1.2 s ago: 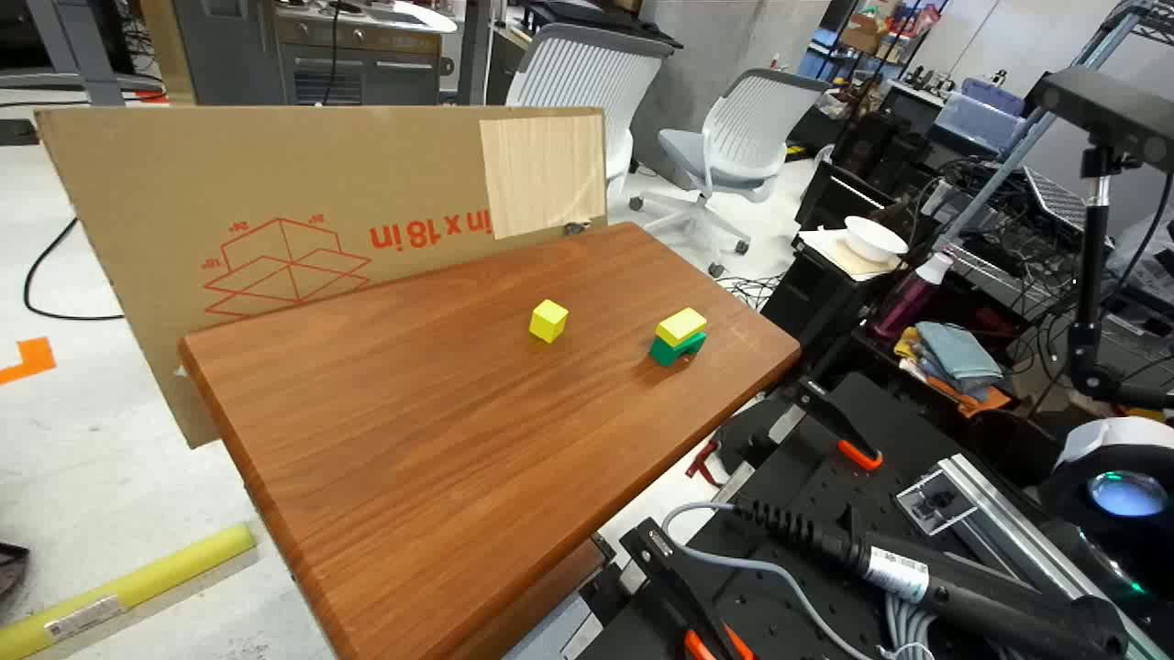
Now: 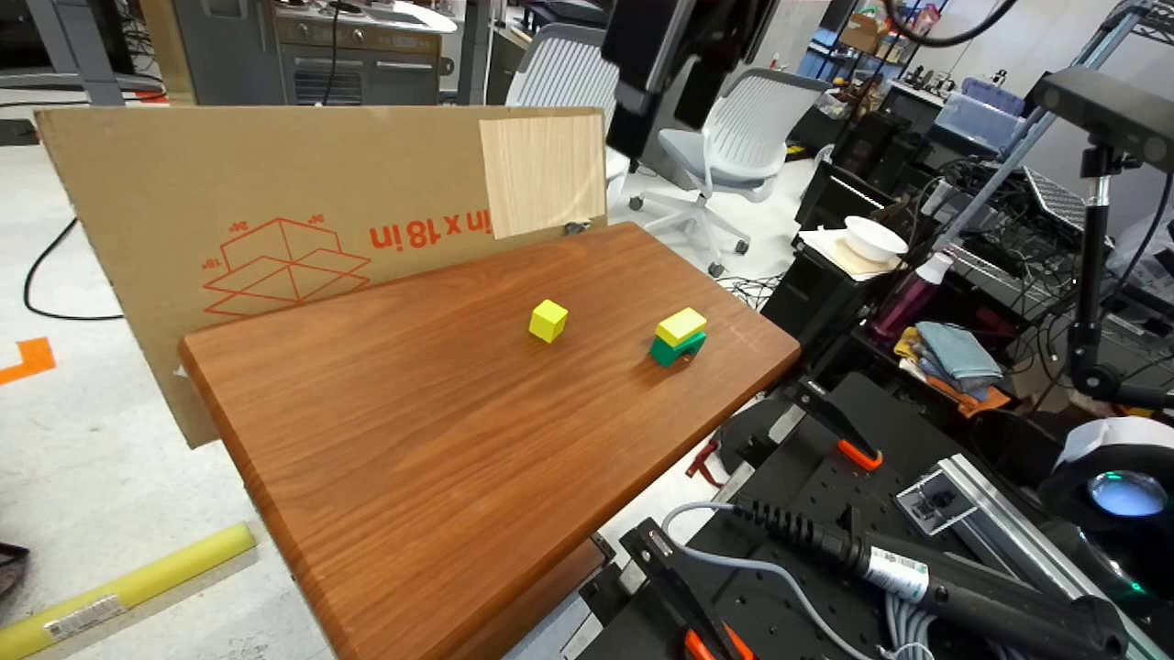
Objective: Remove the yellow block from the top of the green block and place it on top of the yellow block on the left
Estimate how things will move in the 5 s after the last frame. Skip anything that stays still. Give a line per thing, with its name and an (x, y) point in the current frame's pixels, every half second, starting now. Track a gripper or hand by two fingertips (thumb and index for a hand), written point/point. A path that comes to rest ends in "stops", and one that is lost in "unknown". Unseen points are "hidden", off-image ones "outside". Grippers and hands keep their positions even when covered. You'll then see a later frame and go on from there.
yellow rectangular block: (681, 326) (681, 326) (681, 326) (681, 326) (681, 326) (681, 326) (681, 326) (679, 323) (658, 293) (621, 269) (594, 273)
gripper: (684, 126)/(626, 154) (636, 230)/(627, 281) (635, 263)/(655, 313) (657, 269)/(695, 312) (658, 288)/(699, 329) (654, 303)/(695, 343) (656, 313)/(687, 345) (661, 323)/(676, 338) (641, 289)/(653, 304) (605, 253)/(605, 269) (577, 262)/(565, 277)

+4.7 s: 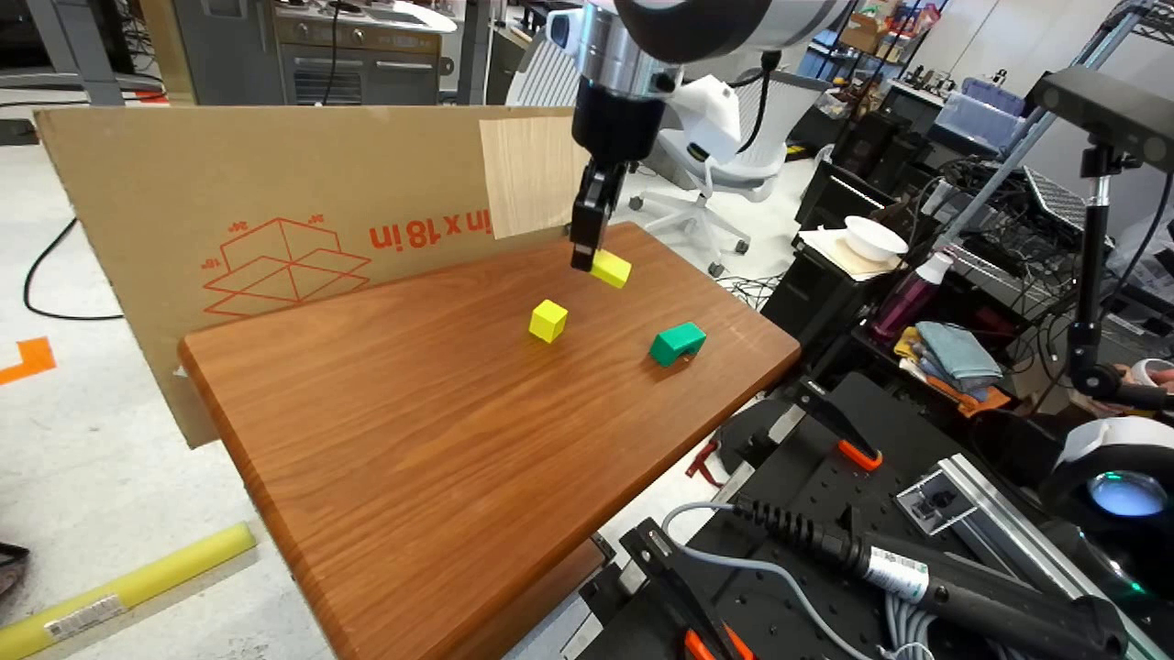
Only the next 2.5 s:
yellow rectangular block: (604, 266) (586, 278) (568, 291) (552, 302) stops
human hand: (1147, 372)/(1121, 383) (1120, 378)/(1095, 392) (1094, 385)/(1070, 401) (1069, 391)/(1046, 409) outside outside
gripper: (587, 251)/(581, 267) (574, 273)/(560, 287) (560, 292)/(544, 306) (545, 288)/(529, 302) (547, 281)/(517, 306) (552, 241)/(503, 276)

